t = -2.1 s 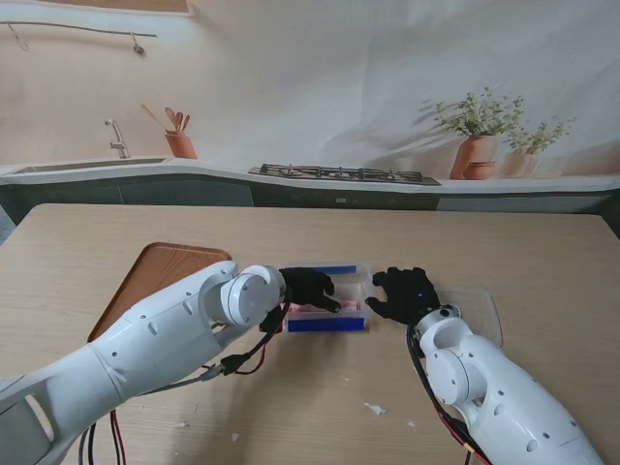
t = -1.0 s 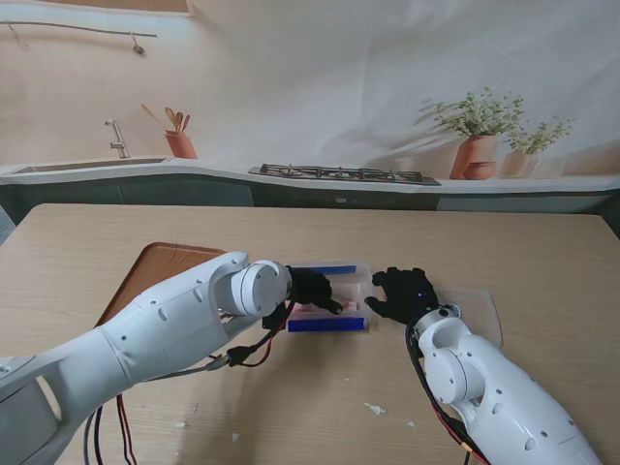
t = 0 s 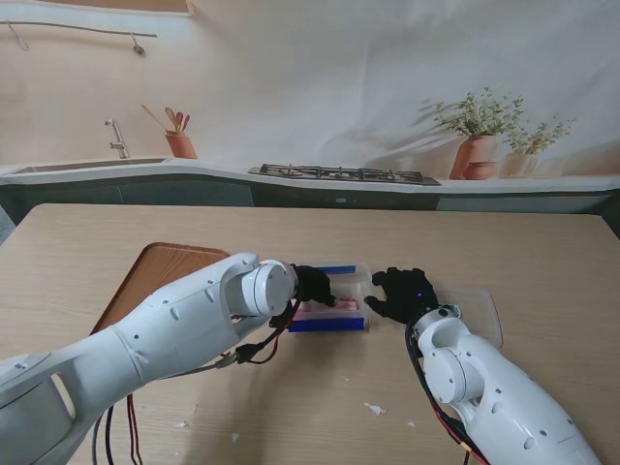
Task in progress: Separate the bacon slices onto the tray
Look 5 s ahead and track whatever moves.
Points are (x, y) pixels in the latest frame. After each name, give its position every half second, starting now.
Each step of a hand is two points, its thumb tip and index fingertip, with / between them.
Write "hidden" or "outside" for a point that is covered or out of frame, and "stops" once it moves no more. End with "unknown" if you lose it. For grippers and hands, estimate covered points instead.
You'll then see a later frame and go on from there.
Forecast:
pink bacon slice: (323, 306) (323, 306) (323, 305) (324, 304) (324, 304) (322, 303) (322, 294) (321, 285) (299, 261) (246, 249) (174, 254)
left robot hand: (335, 303)/(326, 296) (332, 301)/(325, 295) (329, 301)/(324, 295) (327, 308)/(323, 297) (322, 310)/(323, 296) (317, 308)/(323, 293) (317, 294)/(324, 278) (317, 283)/(325, 269) (296, 262)/(303, 248) (243, 249)/(250, 236) (171, 252)/(179, 239)

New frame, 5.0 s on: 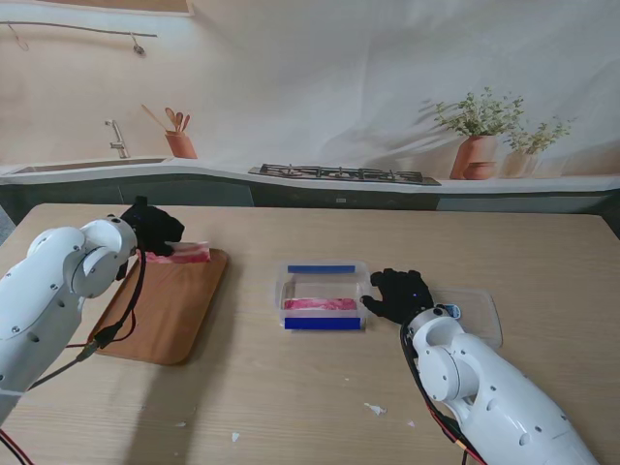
pink bacon slice: (174, 254) (161, 273) (161, 281) (166, 276) (170, 275) (170, 275) hidden (170, 275) stops
left robot hand: (171, 252)/(179, 239) (159, 272)/(167, 260) (159, 279)/(169, 266) (163, 274)/(174, 259) (178, 269)/(190, 244) (248, 265)/(252, 245) (313, 280)/(309, 269) (341, 293)/(333, 283) (341, 301)/(334, 289) (340, 305)/(333, 293) (339, 307)/(331, 295)

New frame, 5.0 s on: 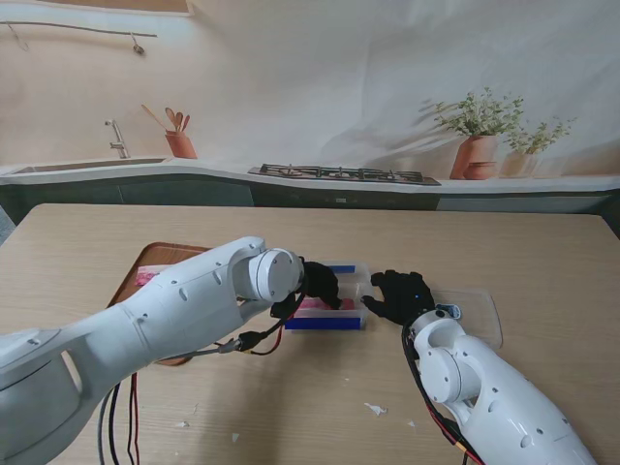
left robot hand: (339, 307)/(331, 295) (339, 307)/(331, 295) (337, 308)/(329, 296) (336, 308)/(326, 297) (338, 306)/(322, 297) (341, 303)/(317, 299) (341, 308)/(317, 304) (337, 312)/(318, 306) (333, 308)/(319, 306) (326, 309)/(318, 303) (322, 310)/(318, 303)

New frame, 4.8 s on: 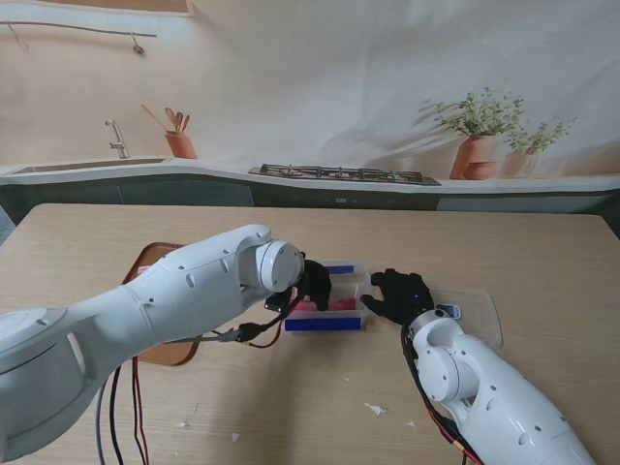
pink bacon slice: (321, 307) (321, 308) (321, 308) (319, 304) (319, 298) (318, 290) (308, 278) (274, 268) (217, 271) (170, 291) (156, 300)
left robot hand: (324, 310)/(318, 302) (320, 310)/(318, 303) (320, 310)/(320, 302) (316, 304)/(321, 295) (315, 296)/(322, 286) (315, 289)/(323, 278) (303, 277)/(312, 266) (268, 267)/(276, 256) (210, 270)/(221, 259) (164, 290)/(175, 278) (151, 299)/(162, 287)

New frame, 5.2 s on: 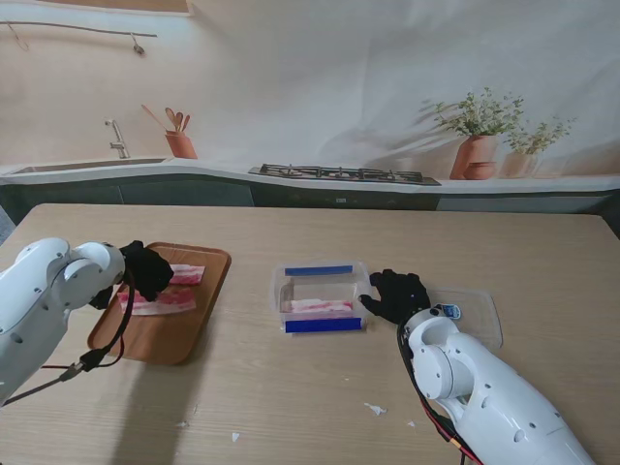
left robot hand: (152, 299)/(163, 288) (151, 296)/(162, 286) (152, 295)/(164, 285) (151, 297)/(163, 287) (152, 303)/(170, 277) (175, 283)/(190, 256) (262, 272)/(267, 250) (308, 291)/(314, 274) (318, 306)/(324, 289) (323, 310)/(327, 292) (327, 315)/(330, 294)

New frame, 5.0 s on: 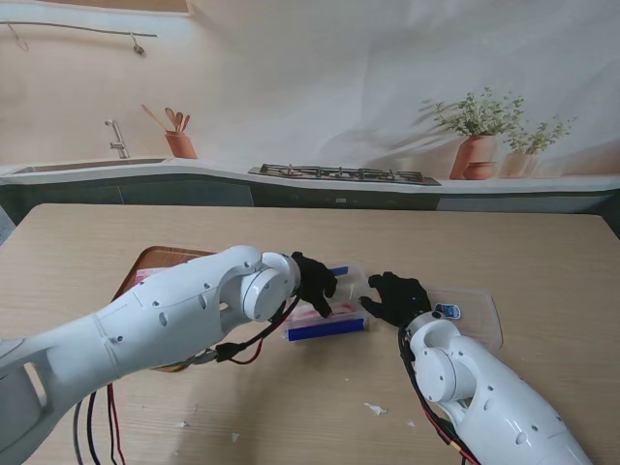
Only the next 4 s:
left robot hand: (327, 315)/(330, 294) (332, 312)/(329, 295) (337, 309)/(327, 295) (339, 310)/(320, 302) (341, 309)/(317, 302) (341, 308)/(319, 298) (344, 304)/(325, 295) (341, 311)/(319, 302) (342, 312)/(317, 304)

